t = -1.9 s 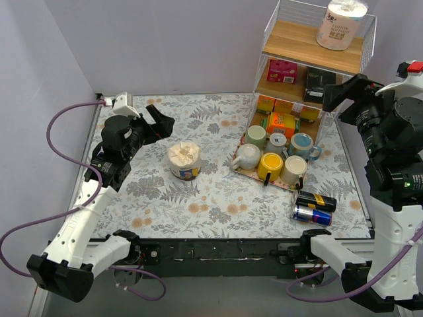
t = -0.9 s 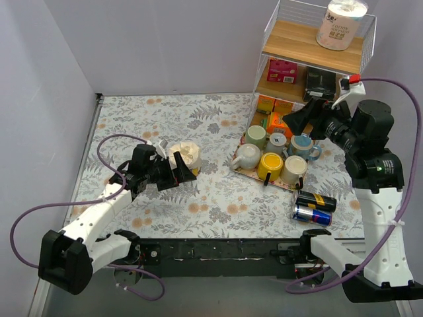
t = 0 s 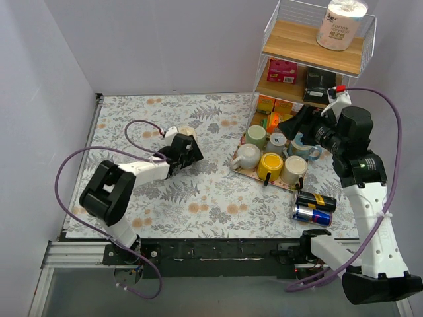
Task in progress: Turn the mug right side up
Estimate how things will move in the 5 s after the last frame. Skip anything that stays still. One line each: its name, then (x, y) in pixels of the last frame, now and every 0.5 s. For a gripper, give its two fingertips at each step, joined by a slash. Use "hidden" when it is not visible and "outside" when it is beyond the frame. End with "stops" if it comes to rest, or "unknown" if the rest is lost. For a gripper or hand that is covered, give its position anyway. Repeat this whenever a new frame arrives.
wrapped paper roll: (184, 145) (189, 103) (186, 98) stops
yellow mug with black handle: (270, 168) (270, 168) (270, 168) (270, 168) (270, 168) hidden hidden (266, 161) (248, 126) (226, 103) (215, 104)
robot's left gripper: (178, 162)/(198, 154) (182, 121)/(199, 112) (181, 128)/(199, 120) (177, 124)/(198, 115) (174, 134)/(194, 127) (172, 139)/(192, 132) (168, 136)/(188, 129) (170, 136)/(189, 129) (189, 135)/(204, 131) (207, 129)/(211, 131) (211, 125)/(212, 127)
robot's right gripper: (279, 124)/(297, 126) (267, 126)/(284, 130) (264, 131)/(284, 136) (243, 156)/(263, 158) (261, 174)/(276, 177) (266, 176)/(273, 178) (269, 177)/(270, 177) (270, 169)/(271, 169) (251, 140)/(253, 141) (228, 118)/(229, 119) (218, 119)/(219, 120)

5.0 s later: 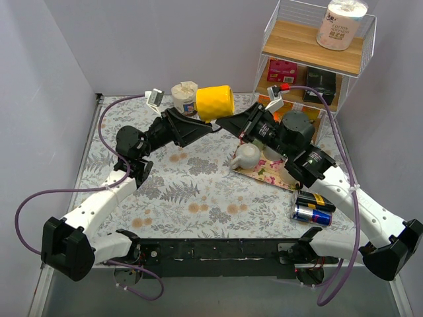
yellow mug with black handle: (215, 104) (212, 103) (212, 103) (200, 104) (166, 125) (154, 135) (146, 141) stops
robot's left gripper: (211, 124)/(212, 127) (213, 126)/(212, 126) (212, 126)/(212, 126) (202, 118)/(204, 117) (158, 140)/(161, 139) (147, 153)/(150, 152) (144, 151)/(147, 150) (143, 153)/(148, 152) (135, 153)/(154, 147) (125, 144)/(148, 134) (129, 140)/(151, 129)
robot's right gripper: (218, 120)/(219, 120) (214, 120)/(215, 121) (215, 122)/(216, 123) (222, 130)/(231, 138) (232, 140)/(244, 149) (238, 138)/(249, 148) (236, 141)/(248, 150) (236, 141)/(248, 150) (240, 144)/(257, 156) (251, 144)/(273, 151) (281, 162)/(305, 161)

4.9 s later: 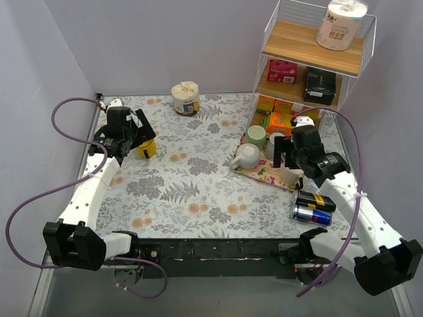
cream mug with black handle: (291, 171) (291, 171) (291, 171) (291, 171) (289, 165) (283, 152) (277, 139) (244, 125) (234, 113) (232, 104) (233, 103)
robot's left gripper: (128, 143)/(151, 132) (134, 135)/(155, 124) (137, 135)/(158, 124) (139, 137)/(160, 126) (142, 138)/(163, 128) (146, 138)/(166, 128) (164, 136)/(180, 129) (190, 140)/(198, 135) (216, 135)/(221, 134) (230, 132)/(233, 131) (231, 127)/(232, 128)
robot's right gripper: (276, 159)/(300, 159) (291, 176)/(313, 174) (290, 180)/(306, 178) (292, 181)/(301, 181) (296, 181)/(297, 181) (291, 175)/(293, 175) (277, 155)/(278, 155) (243, 141)/(244, 141) (230, 125)/(231, 125) stops

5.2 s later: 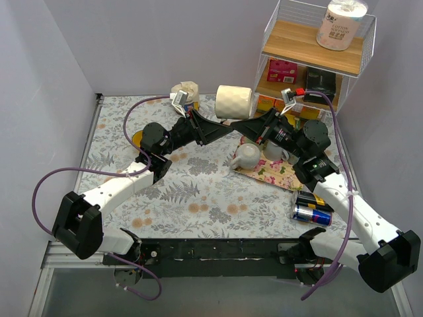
cream mug with black handle: (233, 103) (235, 104) (236, 107) (238, 106) (231, 105) (201, 109) (179, 129) hidden hidden hidden hidden
robot's left gripper: (231, 127)/(232, 127) (231, 127)/(232, 127) (230, 124)/(230, 124) (232, 124)/(232, 123) (223, 120)/(225, 119) (195, 122)/(198, 121) (174, 140)/(177, 139) (167, 146)/(170, 145) (167, 148)/(170, 148) (163, 147)/(177, 145) (166, 133)/(189, 128)
robot's right gripper: (231, 123)/(232, 123) (233, 124)/(233, 124) (233, 128)/(234, 127) (235, 127)/(236, 127) (232, 136)/(238, 139) (238, 144)/(250, 149) (245, 149)/(260, 153) (247, 150)/(262, 154) (248, 150)/(263, 154) (247, 150)/(266, 155) (249, 156)/(268, 161)

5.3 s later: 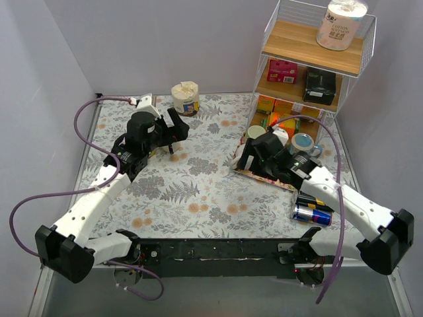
round speckled white mug: (247, 157) hidden hidden hidden (245, 156) (235, 148) (223, 127) (214, 105) (203, 87) (198, 90) (199, 92)
robot's left gripper: (165, 132)/(188, 126) (154, 137)/(177, 132) (153, 140)/(176, 134) (152, 141)/(175, 135) (152, 141)/(175, 136) (157, 142)/(178, 135) (171, 135)/(189, 128) (186, 125)/(198, 122) (194, 118)/(198, 125) (201, 116)/(202, 117) (203, 116)/(203, 115)
robot's right gripper: (239, 163)/(260, 170) (232, 157)/(246, 168) (235, 159)/(244, 169) (238, 163)/(240, 165) (234, 162)/(236, 164) (227, 154)/(230, 156) (219, 131)/(221, 133) (207, 116)/(209, 117) (206, 107)/(207, 107) (203, 110)/(204, 110) (203, 113)/(203, 113)

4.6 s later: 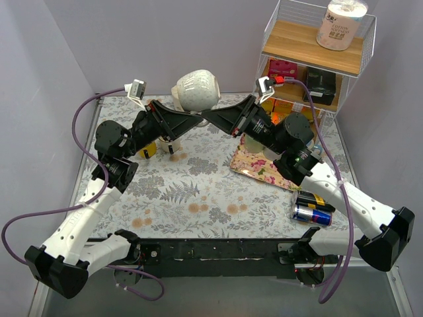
round speckled white mug: (198, 91) (199, 92) (198, 93) (196, 94) (199, 112) (196, 132) (194, 135) stops
robot's left gripper: (201, 115)/(202, 116) (203, 116)/(203, 116) (201, 116)/(202, 115) (196, 114)/(199, 113) (194, 127)/(197, 126) (192, 142)/(196, 142) (189, 145)/(192, 145) (189, 143)/(193, 143) (186, 135)/(201, 135) (183, 118)/(207, 117) (189, 122)/(211, 122)
robot's right gripper: (203, 111)/(203, 112) (203, 114)/(203, 114) (203, 115)/(204, 116) (209, 124)/(214, 130) (223, 142)/(241, 149) (237, 151)/(258, 156) (244, 154)/(266, 160) (248, 156)/(270, 163) (251, 162)/(273, 169) (269, 155)/(292, 158) (271, 153)/(292, 148)

